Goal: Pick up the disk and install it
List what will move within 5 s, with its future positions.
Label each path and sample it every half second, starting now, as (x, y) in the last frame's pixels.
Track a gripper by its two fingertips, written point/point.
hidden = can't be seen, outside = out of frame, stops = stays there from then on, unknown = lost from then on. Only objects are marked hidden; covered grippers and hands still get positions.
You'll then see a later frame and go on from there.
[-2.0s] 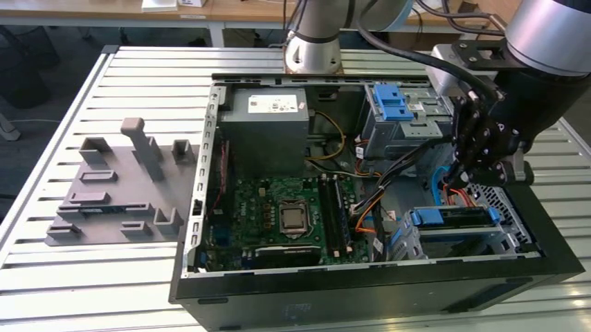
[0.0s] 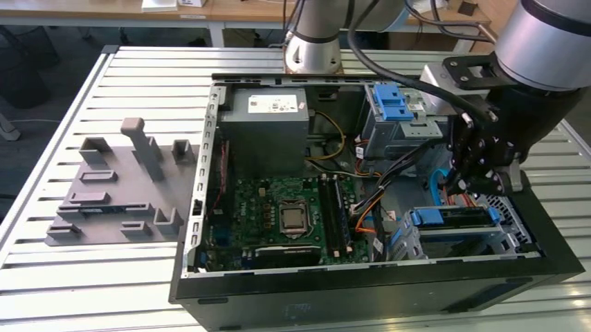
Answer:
gripper: (453, 186)/(455, 190) (453, 191)/(455, 195) (455, 195)/(457, 199) (456, 198)/(458, 202) (456, 199)/(458, 204) (456, 201)/(458, 206) stops

